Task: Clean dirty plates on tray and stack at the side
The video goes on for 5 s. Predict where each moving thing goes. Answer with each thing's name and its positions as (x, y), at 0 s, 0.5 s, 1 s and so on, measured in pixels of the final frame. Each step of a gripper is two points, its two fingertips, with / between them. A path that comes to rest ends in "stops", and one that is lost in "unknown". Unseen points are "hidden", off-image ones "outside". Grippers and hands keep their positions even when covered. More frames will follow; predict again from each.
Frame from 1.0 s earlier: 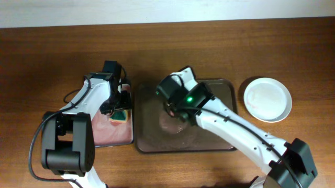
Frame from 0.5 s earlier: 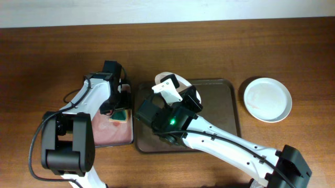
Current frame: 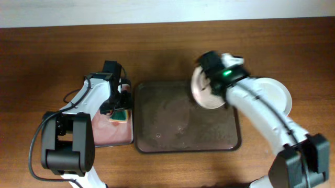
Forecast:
white plate: (209, 88) (250, 96) (266, 99) stops
robot's left gripper: (110, 110)/(128, 107) (110, 110)/(128, 106) (105, 98)/(129, 93) (96, 133)/(122, 125) (88, 137)/(116, 131) (88, 137)/(116, 132) (88, 137)/(116, 132) (88, 137)/(116, 132) (88, 137)/(116, 132) (87, 139)/(114, 134) (88, 116)/(117, 117)
robot's right gripper: (233, 88)/(233, 88) (291, 108)/(291, 108) (238, 92)/(252, 99) (221, 118)/(245, 119) (236, 125)/(264, 122) (239, 122)/(269, 119) (241, 112)/(271, 108) (232, 115)/(259, 112) stops

